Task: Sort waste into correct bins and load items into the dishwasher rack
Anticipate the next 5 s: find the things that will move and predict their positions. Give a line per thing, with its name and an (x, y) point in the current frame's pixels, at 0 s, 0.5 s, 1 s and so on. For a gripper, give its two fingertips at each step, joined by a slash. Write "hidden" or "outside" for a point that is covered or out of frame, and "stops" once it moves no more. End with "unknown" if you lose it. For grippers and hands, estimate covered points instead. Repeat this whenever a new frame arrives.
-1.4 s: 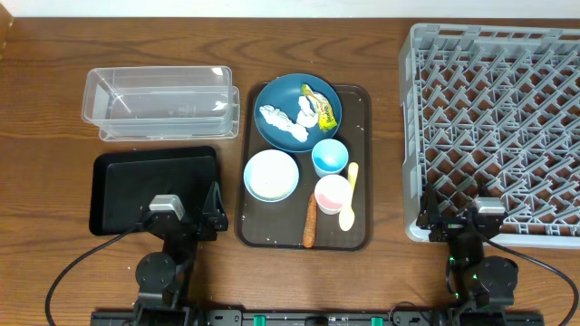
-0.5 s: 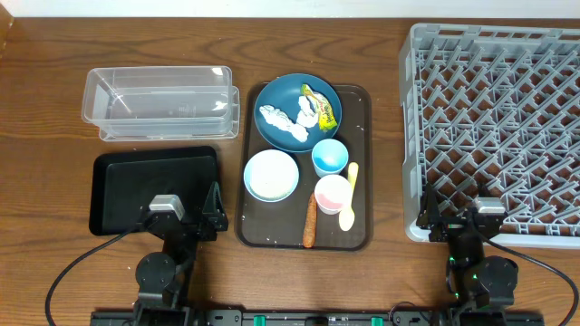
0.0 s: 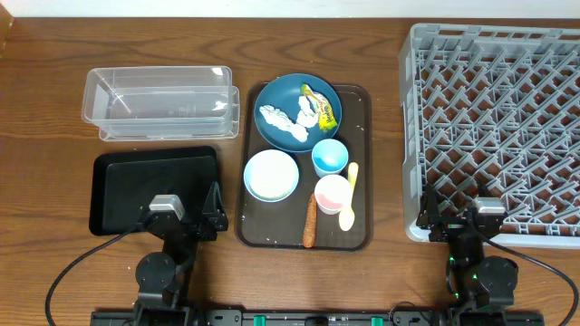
yellow snack wrapper: (320, 107) (320, 107) (320, 107) (320, 107) (320, 107) (320, 107) (320, 107) (320, 107) (319, 106) (306, 100) (304, 99)
dark blue plate: (297, 112) (297, 112) (297, 112) (297, 112) (297, 112) (297, 112) (297, 112) (297, 112) (296, 112) (286, 112) (284, 112)
left gripper: (163, 183)/(215, 183) (163, 182)/(215, 182) (164, 180)/(216, 180) (165, 176)/(218, 176) (169, 162)/(223, 162) (173, 148)/(227, 148) (197, 112)/(249, 113) (239, 113)/(283, 117) (271, 117)/(301, 122) (281, 120)/(292, 122) (283, 120)/(290, 122)
right gripper: (429, 185)/(481, 185) (434, 182)/(487, 182) (439, 178)/(494, 178) (442, 170)/(497, 170) (437, 149)/(492, 149) (432, 149)/(487, 149) stops

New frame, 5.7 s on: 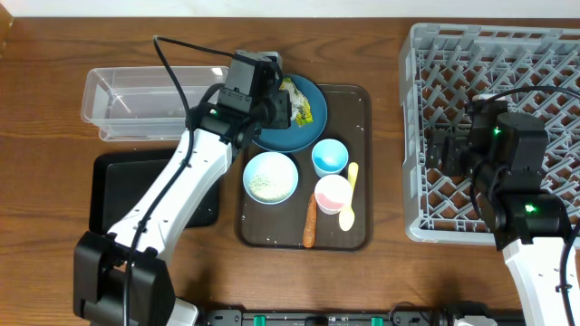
small crumpled white napkin: (287, 101) (286, 134) (289, 135) stops
left gripper: (274, 110)/(282, 112) (274, 112)/(282, 113) (273, 112)/(281, 114) (275, 121)/(284, 123) (278, 130)/(287, 132) (278, 133)/(287, 135) (258, 127)/(272, 128) (209, 108)/(238, 108) (176, 93)/(218, 92) (214, 96)/(257, 99) (271, 119)/(303, 125)

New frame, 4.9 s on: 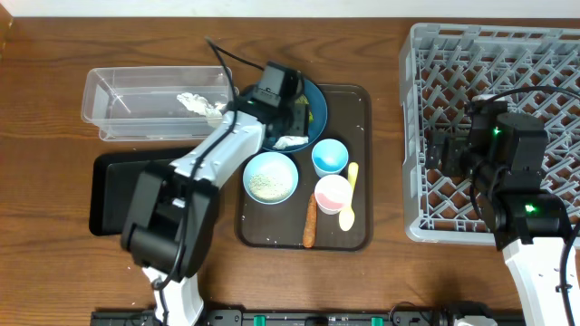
small crumpled white napkin: (291, 136) (289, 131) hidden hidden hidden (216, 102) (216, 102) (216, 102) (216, 102) hidden (216, 102)
yellow snack wrapper: (293, 101) (293, 101) (293, 101) (293, 101) (293, 101) (293, 101) hidden (296, 100) (301, 93) (271, 54) (186, 38)
left gripper: (267, 118)/(304, 125) (286, 124)/(295, 127) (261, 108)/(282, 110) (236, 92)/(269, 94) (241, 89)/(282, 92) (266, 105)/(301, 113) (278, 112)/(308, 120) (294, 114)/(301, 117) (294, 113)/(301, 116) (267, 96)/(275, 98) (191, 88)/(205, 88)

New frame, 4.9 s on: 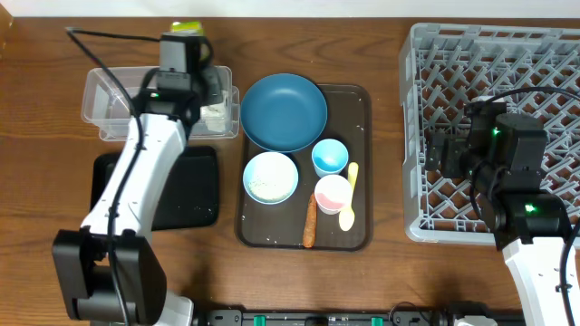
yellow snack wrapper: (186, 38) hidden (171, 96) stops
light blue cup: (330, 158) (330, 158) (330, 158) (330, 158) (330, 146) (316, 102) (322, 92) (343, 103) (343, 105) stops
left gripper: (196, 87)/(203, 87) (170, 92)/(214, 92) (238, 100)/(275, 108) (290, 140)/(307, 142) (312, 147)/(319, 145) (296, 108)/(301, 101) (306, 98)/(310, 93) (323, 106)/(326, 101) (318, 110)/(322, 103) (312, 115)/(318, 105) (307, 120)/(314, 108)
right gripper: (429, 152)/(483, 152) (429, 152)/(483, 152) (429, 152)/(483, 152) (429, 152)/(483, 152) (429, 152)/(483, 152) (434, 143)/(484, 141) (359, 126)/(382, 97) (349, 132)/(365, 93) (347, 130)/(362, 96) (345, 127)/(360, 99) (343, 125)/(357, 102)

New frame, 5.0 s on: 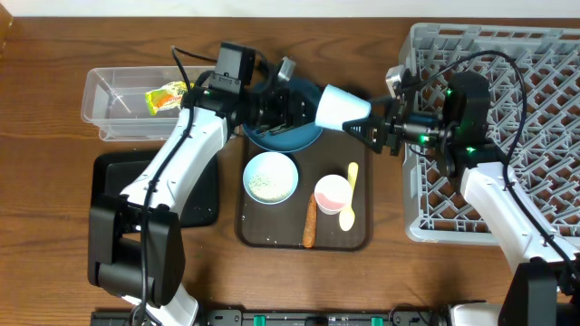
light blue cup: (343, 110) (364, 101) (471, 102) hidden hidden hidden (576, 197) (576, 197) hidden hidden hidden
pink cup: (333, 194) (333, 194) (333, 194) (333, 194) (333, 194) (333, 194) (333, 194) (333, 194) (333, 194) (325, 172) (312, 135)
left gripper: (307, 120)/(314, 108) (272, 118)/(275, 107) (256, 129)/(258, 118) (256, 129)/(258, 118) (256, 129)/(258, 118) (257, 129)/(260, 119) (263, 133)/(266, 122) (293, 157)/(301, 149) (310, 184)/(320, 178) (305, 173)/(314, 168) (291, 139)/(298, 134)
right gripper: (343, 125)/(357, 102) (361, 114)/(375, 103) (460, 120)/(480, 107) outside outside outside outside (492, 96)/(524, 81) (461, 94)/(498, 83) (447, 91)/(485, 81) (450, 88)/(485, 76)

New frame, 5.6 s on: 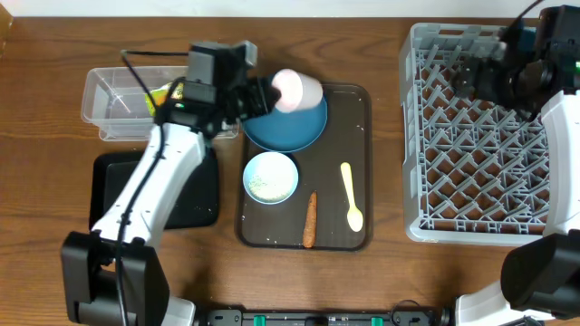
pink cup: (296, 91) (320, 85) (325, 84) (326, 81) (320, 77) (319, 78) (319, 79) (318, 80) (401, 90) (484, 100) (550, 108)
left gripper: (275, 99)/(279, 92) (300, 90)/(303, 84) (306, 88)/(310, 83) (306, 86)/(310, 81) (300, 82)/(304, 77) (298, 85)/(302, 76) (296, 87)/(301, 75) (294, 89)/(299, 73) (276, 101)/(280, 87) (259, 114)/(262, 101) (245, 124)/(246, 111)
right gripper: (453, 85)/(485, 71) (369, 96)/(384, 70) (324, 111)/(342, 67) (319, 106)/(333, 62) (334, 96)/(343, 61) (330, 97)/(340, 61) (325, 98)/(336, 62) (321, 99)/(333, 62) (398, 104)/(410, 74) (475, 110)/(487, 85) (536, 114)/(549, 94)

